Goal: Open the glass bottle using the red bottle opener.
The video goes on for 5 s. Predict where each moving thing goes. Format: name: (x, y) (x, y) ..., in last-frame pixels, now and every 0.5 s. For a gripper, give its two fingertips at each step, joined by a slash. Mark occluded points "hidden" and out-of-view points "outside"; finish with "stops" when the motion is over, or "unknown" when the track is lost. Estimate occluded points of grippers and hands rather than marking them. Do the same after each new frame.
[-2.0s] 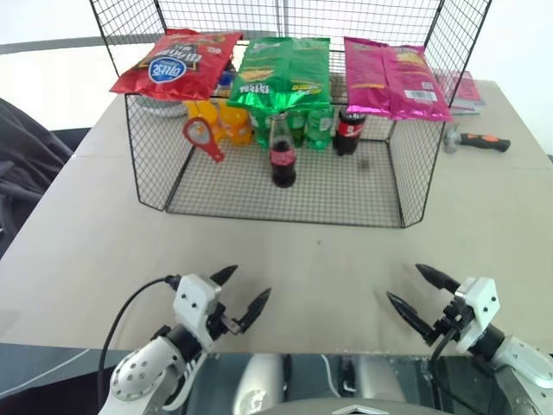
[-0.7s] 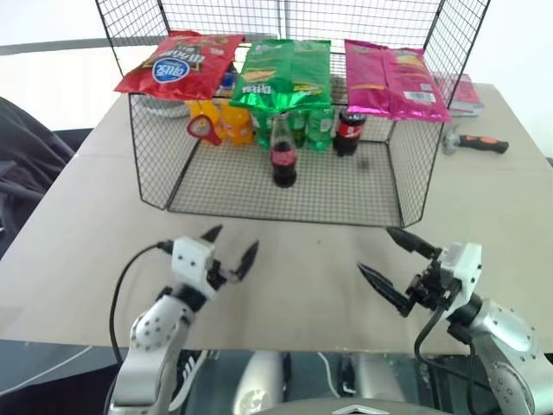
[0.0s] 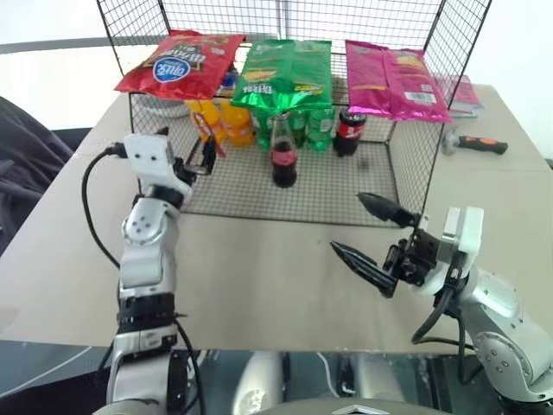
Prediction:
red bottle opener: (206, 132) (205, 131) (202, 129) (202, 133) (209, 128) (249, 148) (301, 184) (319, 202) (321, 209) (326, 211) (353, 188)
left gripper: (166, 127)/(212, 135) (177, 128)/(219, 136) (190, 129)/(220, 132) (199, 129)/(206, 129) (210, 122)/(214, 124) (253, 142)/(258, 145) (307, 178)/(311, 183) (325, 196)/(330, 201) (327, 195)/(332, 202) (317, 178)/(325, 190) (282, 155)/(306, 170)
right gripper: (330, 241)/(357, 194) (327, 240)/(353, 193) (327, 239)/(353, 192) (326, 238)/(353, 190) (324, 238)/(350, 191) (319, 237)/(344, 196) (304, 242)/(325, 210) (299, 244)/(312, 225) (308, 239)/(314, 233) (314, 239)/(320, 233) (341, 206)/(352, 200)

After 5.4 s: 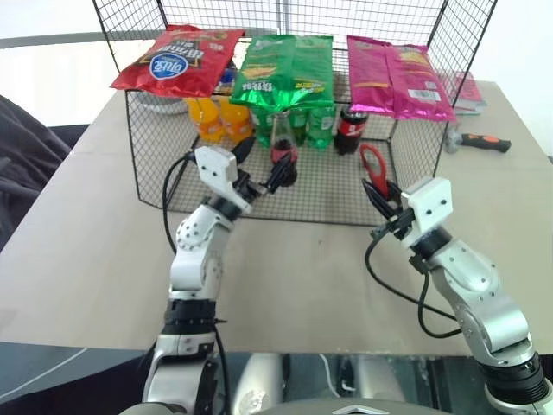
red bottle opener: (375, 169) (372, 173) (368, 178) (379, 171) (385, 167) (379, 166) (371, 166) (364, 166) (362, 164) (359, 163) (333, 188)
glass cola bottle: (283, 153) (283, 153) (283, 152) (287, 173) (298, 205) (304, 219) stops
red metal bottle cap: (279, 113) (279, 113) (279, 113) (282, 133) (297, 166) (307, 183) (306, 186) (304, 189) (304, 189) (306, 187) (310, 186)
left gripper: (254, 137)/(290, 153) (263, 136)/(296, 147) (272, 136)/(300, 145) (277, 158)/(306, 171) (289, 189)/(320, 209) (297, 196)/(327, 221) (297, 185)/(327, 217) (298, 175)/(327, 212) (298, 184)/(322, 208) (299, 188)/(318, 202) (302, 187)/(319, 201)
right gripper: (362, 179)/(377, 174) (362, 180)/(375, 175) (358, 183)/(372, 179) (369, 178)/(382, 173) (374, 174)/(388, 169) (369, 173)/(383, 169) (362, 172)/(376, 168) (355, 171)/(369, 168) (353, 169)/(367, 166) (351, 168)/(365, 164) (334, 196)/(336, 180)

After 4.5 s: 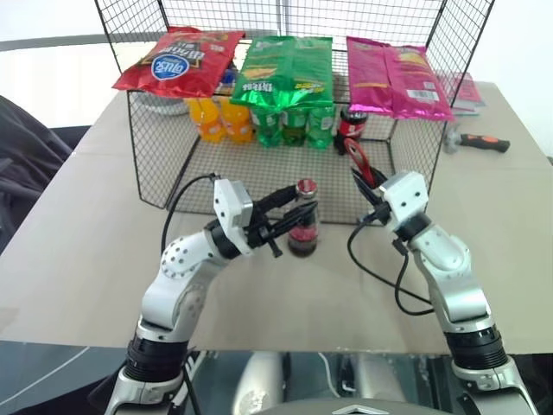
red bottle opener: (359, 163) (333, 188) (320, 188) (314, 187) (316, 183) (320, 182) (319, 177) (335, 151) (333, 155) (353, 156) (372, 214)
red metal bottle cap: (306, 187) (310, 186) (304, 187) (300, 186) (302, 184) (307, 183) (305, 184) (296, 188) (183, 231) (75, 259) (89, 253)
left gripper: (299, 188)/(318, 202) (302, 187)/(319, 201) (298, 185)/(315, 199) (294, 185)/(310, 199) (294, 184)/(311, 197) (300, 184)/(317, 197) (300, 185)/(320, 198) (299, 184)/(320, 196) (296, 176)/(324, 210) (286, 188)/(311, 221) (256, 208)/(283, 239)
right gripper: (351, 168)/(365, 164) (334, 196)/(336, 180) (324, 196)/(326, 178) (318, 188)/(321, 174) (318, 174)/(322, 165) (322, 168)/(326, 160) (323, 161)/(324, 152) (337, 153)/(338, 137) (335, 163)/(334, 142) (348, 161)/(359, 153) (358, 231)/(364, 226)

